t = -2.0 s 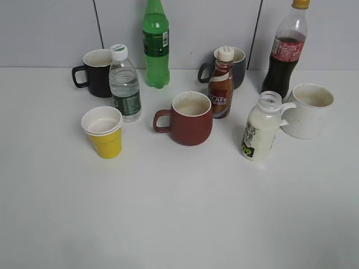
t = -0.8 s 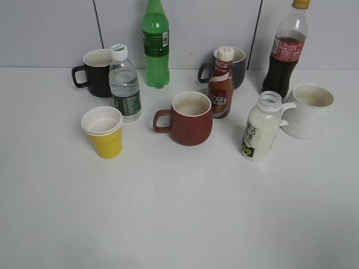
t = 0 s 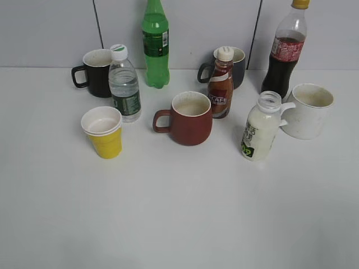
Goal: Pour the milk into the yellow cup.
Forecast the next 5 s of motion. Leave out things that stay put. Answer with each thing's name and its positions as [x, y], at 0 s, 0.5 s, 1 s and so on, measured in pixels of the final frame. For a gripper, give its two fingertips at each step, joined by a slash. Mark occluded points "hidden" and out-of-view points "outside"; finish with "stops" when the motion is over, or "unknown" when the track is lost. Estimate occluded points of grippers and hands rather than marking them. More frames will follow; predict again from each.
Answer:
yellow paper cup: [103, 132] [103, 132] [103, 132] [103, 132] [103, 132] [104, 131] [105, 130] [106, 126] [102, 120] [108, 124] [117, 125]
white milk bottle: [261, 127] [261, 127] [261, 127] [261, 127] [261, 127] [261, 127] [261, 127] [261, 127] [261, 126] [260, 125] [261, 119]
robot's left gripper: outside outside outside [30, 142]/[41, 144] [65, 140]/[86, 153] [90, 132]/[108, 146] [111, 126]/[129, 139] [114, 127]/[124, 135] [112, 120]/[122, 128] [118, 123]/[126, 133] [127, 126]/[136, 137]
robot's right gripper: outside outside [316, 71]/[347, 67] [274, 126]/[300, 118] [269, 154]/[293, 147] [269, 160]/[293, 153] [269, 160]/[293, 152] [262, 153]/[290, 145] [245, 146]/[272, 139] [240, 139]/[266, 133] [244, 138]/[265, 133]

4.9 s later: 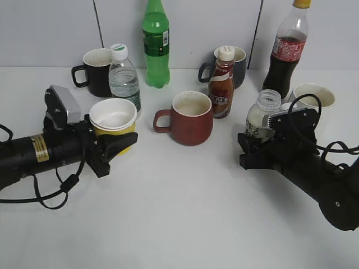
yellow paper cup: [114, 126] [133, 117] [157, 116] [174, 115] [180, 118] [181, 122] [180, 125] [180, 126] [182, 129] stops
white milk bottle: [261, 124] [256, 95] [229, 73] [212, 68] [208, 72] [207, 73] [207, 73] [207, 76] stops
robot's left gripper: [124, 125]/[133, 136] [144, 116]/[152, 127] [170, 114]/[179, 126] [190, 113]/[199, 126] [193, 118]/[202, 132] [192, 123]/[200, 136] [190, 125]/[199, 139] [190, 125]/[199, 139] [193, 129]/[201, 143] stops
robot's right gripper: [244, 138]/[265, 133] [238, 108]/[260, 98] [215, 88]/[234, 70] [204, 86]/[217, 62] [210, 87]/[218, 60] [211, 83]/[216, 55] [211, 80]/[215, 52] stops

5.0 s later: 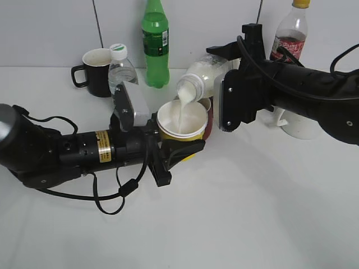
yellow paper cup: [182, 129] [182, 129] [181, 124] [137, 110] [106, 109] [107, 115] [109, 122] [110, 126] [110, 127] stops
white milk bottle: [206, 77] [206, 77] [206, 67] [223, 51] [243, 60] [248, 82] [252, 104] [254, 114] [253, 113] [251, 112] [250, 115]
robot's left gripper: [193, 129]/[201, 144] [193, 129]/[201, 144] [193, 124]/[202, 138] [159, 111]/[168, 122] [109, 111]/[120, 119] [101, 125]/[113, 132] [112, 120]/[123, 126] [118, 128]/[128, 135] [110, 129]/[128, 141] [101, 137]/[120, 149] [86, 138]/[107, 148]
robot's right gripper: [214, 80]/[214, 52] [213, 80]/[214, 52] [209, 76]/[216, 47] [211, 62]/[231, 42] [238, 91]/[261, 83] [241, 120]/[262, 113] [237, 131]/[258, 125] [237, 128]/[257, 122] [237, 127]/[257, 121] [235, 129]/[255, 123] [232, 133]/[254, 127]

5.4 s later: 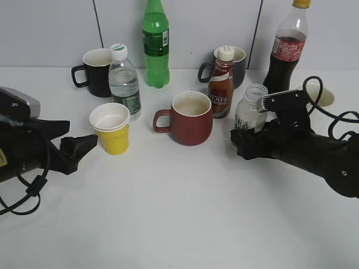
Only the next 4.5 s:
robot's left gripper: [69, 127]/[92, 139] [33, 136]/[62, 139] outside outside stops
robot's right gripper: [235, 136]/[260, 130] [262, 146]/[291, 141] [295, 163]/[329, 152] outside outside outside outside outside outside outside

